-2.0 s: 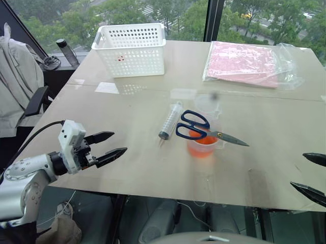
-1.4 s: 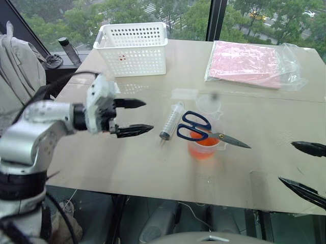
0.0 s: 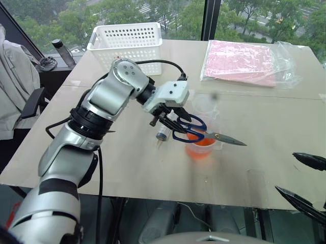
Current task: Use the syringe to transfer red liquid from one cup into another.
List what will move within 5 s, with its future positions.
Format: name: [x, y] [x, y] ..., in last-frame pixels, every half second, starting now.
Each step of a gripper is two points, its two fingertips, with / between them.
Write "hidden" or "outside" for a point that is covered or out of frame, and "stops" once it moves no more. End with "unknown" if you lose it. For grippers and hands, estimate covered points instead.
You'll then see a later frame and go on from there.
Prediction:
blue-handled scissors: [203, 133] [205, 122] [208, 100] [205, 83] [237, 100] [246, 108] [278, 87] [265, 128] [277, 139] [275, 142] [273, 144]
left gripper: [191, 121]/[187, 133] [193, 115]/[190, 125] [192, 97]/[193, 106] [187, 85]/[192, 95] [217, 100]/[219, 112] [210, 86]/[215, 111] [172, 99]/[179, 123] [168, 120]/[173, 149] [167, 115]/[174, 144] [167, 114]/[173, 133] [168, 112]/[172, 123]
right gripper: [292, 154]/[275, 186] [290, 154]/[272, 187] [280, 145]/[264, 176] [262, 123]/[248, 147] [244, 98]/[232, 105] [247, 89]/[242, 91] [286, 58]/[283, 60] [264, 109]/[261, 110] [277, 134]/[274, 135] [275, 126]/[268, 140] [273, 119]/[262, 145]

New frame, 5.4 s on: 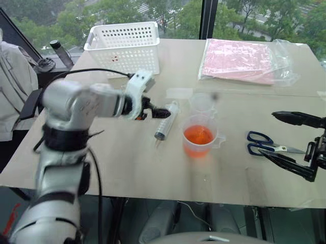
clear plastic syringe: [167, 123] [163, 108] [159, 90] [194, 86] [203, 107] [204, 115] [205, 117] [205, 117] [204, 117] [203, 116] [205, 111]
left gripper: [168, 110]/[171, 114] [168, 95]/[170, 99] [165, 80]/[168, 83] [194, 72]/[205, 83] [202, 96]/[212, 110] [204, 104]/[214, 118] [205, 106]/[215, 121] [204, 107]/[214, 121] [203, 107]/[212, 121] [202, 107]/[211, 122] [203, 104]/[213, 118]
right gripper: [271, 113]/[258, 149] [274, 114]/[257, 150] [276, 117]/[257, 152] [270, 99]/[251, 129] [264, 99]/[243, 125] [244, 98]/[229, 114] [224, 94]/[212, 104] [215, 97]/[210, 102] [212, 94]/[208, 98] [212, 91]/[208, 96] [224, 96]/[218, 105]

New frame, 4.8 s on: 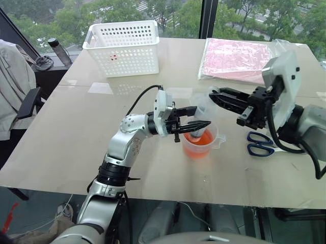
blue-handled scissors: [271, 146] [271, 146] [271, 146] [271, 146] [271, 146] [269, 145] [267, 144] stops
clear plastic syringe: [203, 115] [209, 96] [213, 69] [214, 62] [212, 81] [211, 84] [211, 84] [209, 86] [207, 89] [203, 87] [189, 70]
left gripper: [201, 108]/[211, 122] [207, 91]/[217, 104] [211, 63]/[223, 73] [213, 54]/[225, 62] [210, 75]/[221, 86] [209, 78]/[220, 88] [209, 78]/[219, 87] [207, 79]/[218, 88] [205, 80]/[215, 89] [201, 77]/[211, 86] [188, 59]/[199, 66]
right gripper: [212, 90]/[209, 95] [254, 116]/[242, 134] [281, 129]/[262, 156] [273, 113]/[252, 139] [253, 74]/[228, 96] [240, 48]/[212, 63] [231, 52]/[217, 60] [221, 57]/[216, 61] [215, 62]/[210, 66] [209, 67]/[202, 74] [215, 78]/[198, 98]

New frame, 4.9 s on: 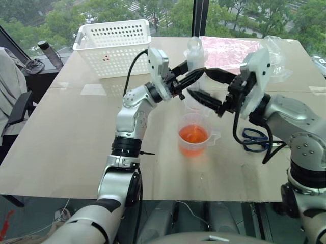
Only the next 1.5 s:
clear plastic syringe: [195, 72] [166, 64] [156, 95] [156, 118]
left gripper: [194, 60]/[206, 68] [164, 54]/[173, 57] [161, 82]/[166, 85] [157, 89]/[165, 93]
right gripper: [204, 71]/[187, 89] [259, 105]/[242, 130] [264, 128]/[248, 158] [268, 144]/[251, 177]

